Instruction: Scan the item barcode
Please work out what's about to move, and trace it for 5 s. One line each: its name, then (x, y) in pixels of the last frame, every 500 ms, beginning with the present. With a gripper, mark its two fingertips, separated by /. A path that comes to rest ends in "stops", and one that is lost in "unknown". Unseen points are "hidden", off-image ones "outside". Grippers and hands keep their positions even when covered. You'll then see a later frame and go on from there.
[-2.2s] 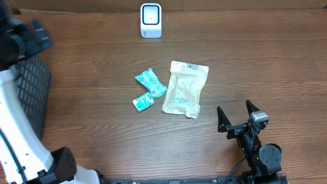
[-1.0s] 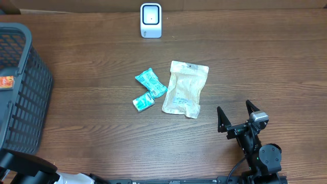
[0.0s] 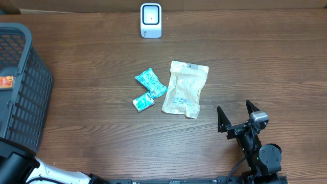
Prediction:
robot's left gripper: outside outside outside outside outside outside outside (63, 63)/(78, 56) (109, 76)/(123, 73) (119, 84)/(132, 82) (119, 80)/(132, 78)

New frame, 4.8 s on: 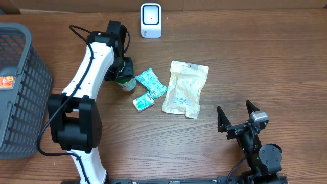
robot's left gripper: (116, 79)/(129, 77) (118, 82)/(136, 79) (113, 65)/(136, 61) (15, 31)/(46, 16) outside outside outside/(8, 70) (4, 87)/(20, 71) (12, 86)/(15, 83) (18, 90)/(18, 90) outside/(8, 71)

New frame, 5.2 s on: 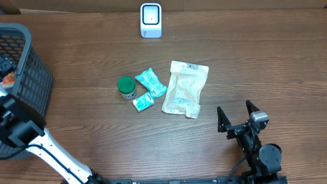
orange tissue pack: (7, 80) hidden hidden hidden (5, 78) (17, 84) (16, 84) (16, 84) (16, 84) (17, 85) (13, 78)
robot's left gripper: outside/(12, 71) (8, 88)/(21, 79) (18, 87)/(18, 87) (20, 92)/(20, 92) (12, 86)/(12, 86) outside outside outside/(17, 75) (7, 89)/(26, 79) (21, 86)/(21, 86) (18, 84)/(18, 84)

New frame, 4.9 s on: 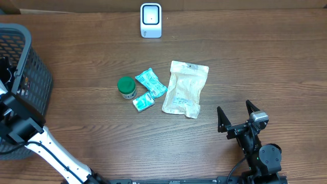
orange tissue pack: (19, 85) (2, 56) (37, 36) (124, 49) (157, 76) (160, 98) (160, 101) stops
robot's left gripper: (22, 88)/(22, 88) outside (40, 38)/(40, 38) (124, 54)/(124, 54) (155, 78)/(155, 78) (153, 95)/(162, 97) (137, 68)/(163, 70) (69, 48)/(97, 49) (44, 44)/(74, 47) (41, 48)/(70, 50) (27, 47)/(58, 48)

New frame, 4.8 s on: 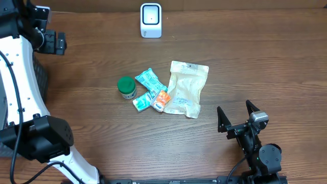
robot's left gripper: (32, 45)/(62, 47) (24, 48)/(55, 46) outside/(24, 40) outside/(3, 52) stops
robot's right gripper: (218, 110)/(244, 103) (218, 110)/(244, 103) (218, 110)/(244, 103) (218, 110)/(244, 103) (218, 110)/(244, 103) (218, 110)/(244, 103) (218, 110)/(244, 103) (218, 110)/(244, 103) (213, 113)/(237, 103) (214, 102)/(239, 93) (196, 84)/(215, 82)

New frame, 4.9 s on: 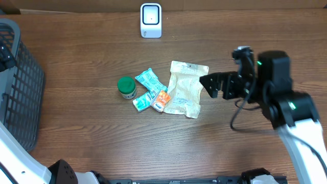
orange tissue pack: (160, 101) (160, 101) (160, 101) (160, 101) (147, 110) (145, 112) stops
beige snack pouch: (185, 89) (185, 89) (185, 89) (185, 89) (170, 93) (190, 86) (218, 94) (206, 101) stops
long teal wrapped packet: (151, 83) (151, 83) (151, 83) (151, 83) (145, 84) stops
small teal tissue pack: (144, 102) (144, 102) (144, 102) (144, 102) (133, 106) stops
robot's right gripper: (200, 84)/(222, 80) (192, 89)/(205, 90) (201, 88)/(212, 89) (186, 89)/(196, 91) (175, 93)/(176, 94) (190, 86)/(190, 86) (230, 93)/(230, 93) (175, 100)/(190, 97) (191, 90)/(207, 92) (219, 96)/(232, 103) (208, 104)/(216, 106)

